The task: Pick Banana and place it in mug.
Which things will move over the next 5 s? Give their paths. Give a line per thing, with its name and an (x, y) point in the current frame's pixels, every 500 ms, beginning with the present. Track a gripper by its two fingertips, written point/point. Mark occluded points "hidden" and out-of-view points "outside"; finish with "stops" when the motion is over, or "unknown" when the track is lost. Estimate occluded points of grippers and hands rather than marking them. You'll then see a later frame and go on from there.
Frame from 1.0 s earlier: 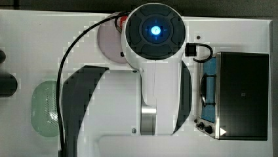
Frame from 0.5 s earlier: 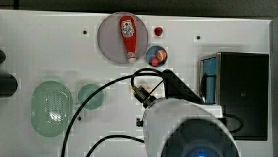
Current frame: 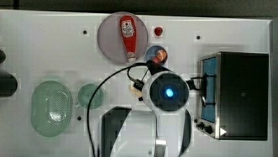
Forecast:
peeled yellow toy banana: (139, 90) (139, 90) hidden hidden (139, 86) hidden (123, 77) (98, 90) (82, 94) (86, 95) hidden
gripper: (165, 100)/(143, 88) (158, 100)/(139, 102) (152, 91)/(136, 97) (151, 93)/(142, 97) (152, 94)/(145, 97) (155, 99)/(145, 102) (141, 87)/(130, 91) (103, 103)/(92, 105) (82, 105)/(72, 107) (89, 98)/(75, 99) (99, 97)/(79, 98)

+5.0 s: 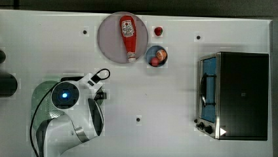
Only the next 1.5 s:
gripper: (99, 97)/(79, 98) (110, 90)/(87, 89) (159, 88)/(131, 76) (180, 109)/(156, 89)

